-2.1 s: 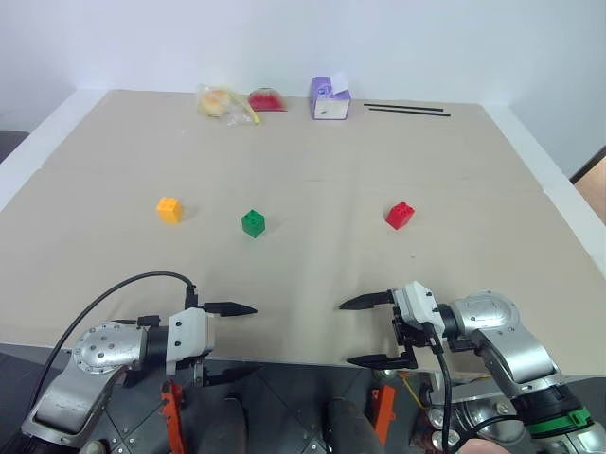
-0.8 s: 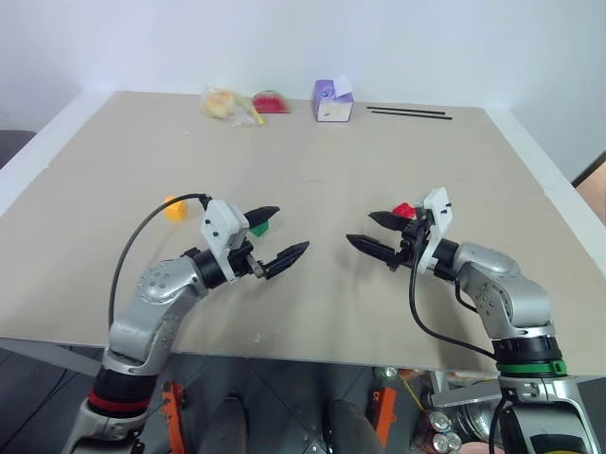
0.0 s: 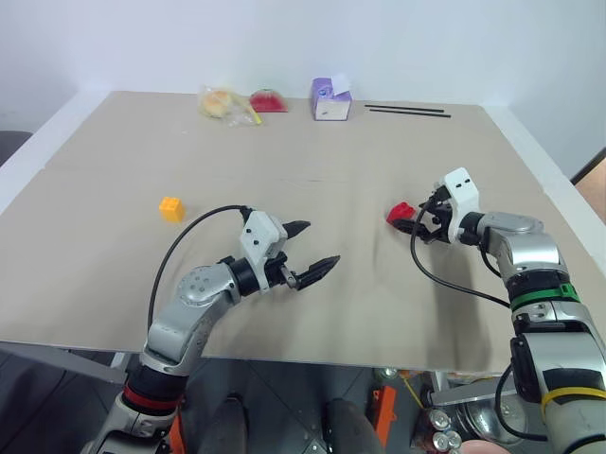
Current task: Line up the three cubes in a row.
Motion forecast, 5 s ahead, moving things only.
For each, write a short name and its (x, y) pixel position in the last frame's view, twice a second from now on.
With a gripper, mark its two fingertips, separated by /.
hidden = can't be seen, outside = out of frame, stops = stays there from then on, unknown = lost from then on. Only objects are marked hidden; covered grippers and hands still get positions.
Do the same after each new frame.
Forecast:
red cube: (401, 216) (402, 215) (384, 236) (361, 262) (353, 273) stops
green cube: hidden hidden hidden (255, 223) (255, 223) (255, 223) (255, 223) (255, 223) (258, 224) (256, 244) (272, 279)
left gripper: (311, 223)/(341, 255) (309, 220)/(340, 253) (288, 232)/(315, 268) (264, 247)/(286, 289) (254, 252)/(275, 295) (224, 225)/(259, 250) (227, 223)/(264, 239) (238, 218)/(273, 234) (247, 222)/(266, 232) (248, 241)/(264, 253) (266, 271)/(277, 291)
right gripper: (413, 205)/(389, 222) (410, 210)/(394, 222) (390, 229)/(378, 245) (366, 252)/(358, 273) (348, 258)/(351, 297) (332, 217)/(328, 253) (326, 202)/(319, 238) (325, 201)/(317, 237) (326, 202)/(317, 238) (333, 210)/(328, 247) (333, 236)/(336, 280)

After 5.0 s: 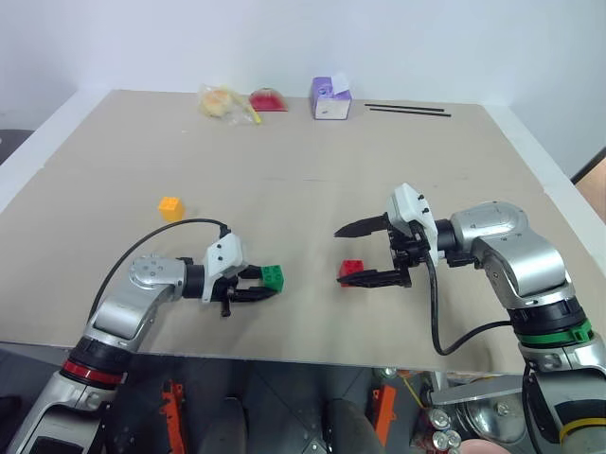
green cube: (272, 279) (285, 270) (294, 272) stops
yellow cube: (171, 209) (171, 209) (171, 209) (171, 209) (171, 209) (174, 208) (177, 206) (177, 206) (189, 215) (217, 238) (246, 261)
left gripper: (266, 271)/(277, 291) (280, 261)/(289, 281) (291, 263)/(298, 284) (298, 262)/(300, 292) (302, 248)/(305, 285) (238, 225)/(262, 245) (167, 210)/(210, 212) (157, 209)/(198, 212) (171, 216)/(204, 222) (204, 236)/(227, 247) (238, 256)/(251, 272)
right gripper: (333, 236)/(336, 280) (340, 237)/(342, 283) (348, 240)/(347, 284) (348, 240)/(347, 285) (347, 237)/(346, 282) (324, 212)/(318, 253) (300, 185)/(289, 223) (296, 180)/(287, 218) (300, 185)/(293, 224) (311, 200)/(309, 241) (322, 214)/(326, 257)

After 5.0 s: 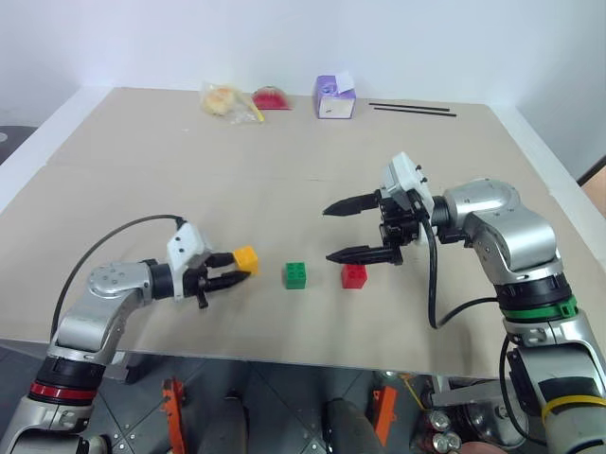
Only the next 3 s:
yellow cube: (246, 261) (244, 273) (233, 274) stops
left gripper: (238, 256)/(251, 272) (237, 267)/(247, 285) (226, 267)/(234, 286) (223, 266)/(230, 286) (228, 266)/(233, 296) (211, 237)/(223, 270) (165, 170)/(198, 175)
right gripper: (322, 214)/(326, 257) (325, 226)/(328, 271) (327, 231)/(330, 276) (327, 231)/(330, 276) (327, 231)/(330, 276) (340, 213)/(334, 250) (372, 169)/(343, 185)

